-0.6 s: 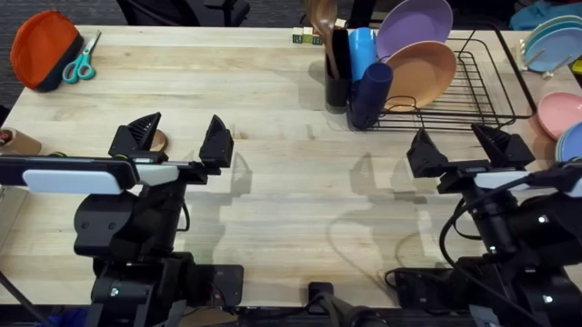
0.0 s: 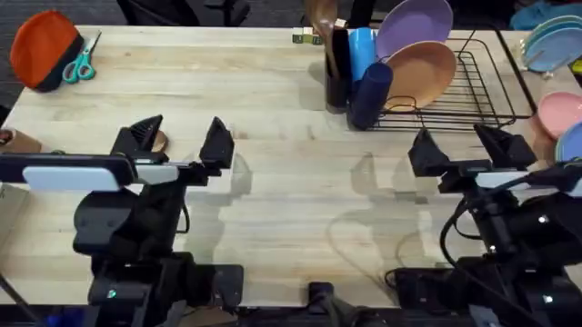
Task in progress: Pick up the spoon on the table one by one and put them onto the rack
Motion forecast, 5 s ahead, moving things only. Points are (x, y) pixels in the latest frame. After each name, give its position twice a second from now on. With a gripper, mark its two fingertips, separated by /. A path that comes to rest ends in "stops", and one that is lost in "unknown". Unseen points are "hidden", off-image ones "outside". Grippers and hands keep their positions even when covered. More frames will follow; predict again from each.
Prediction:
robot's left gripper: (160, 116)/(211, 117) (121, 78)/(186, 75) (129, 62)/(193, 68) (72, 89)/(144, 113) (32, 112)/(99, 137) (75, 134)/(122, 154) (90, 132)/(128, 152) (83, 135)/(122, 154) (111, 141)/(141, 158) (121, 147)/(137, 156) (127, 149)/(129, 151)
robot's right gripper: (429, 126)/(479, 125) (463, 89)/(531, 80) (461, 48)/(528, 36) (455, 52)/(519, 39) stops

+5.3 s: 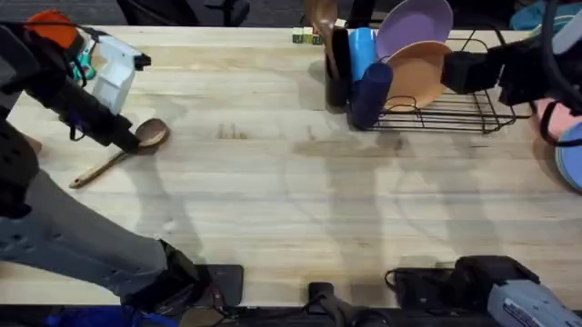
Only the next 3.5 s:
wooden spoon: (124, 151) (157, 90) (242, 35) (309, 5) (350, 12) (360, 21) (349, 31) (337, 41)
robot's left gripper: (132, 145)/(133, 146) (163, 90)/(164, 91) (245, 36)/(245, 37) outside outside (369, 34)/(369, 35) (345, 52)/(346, 52) (326, 41)/(356, 62)

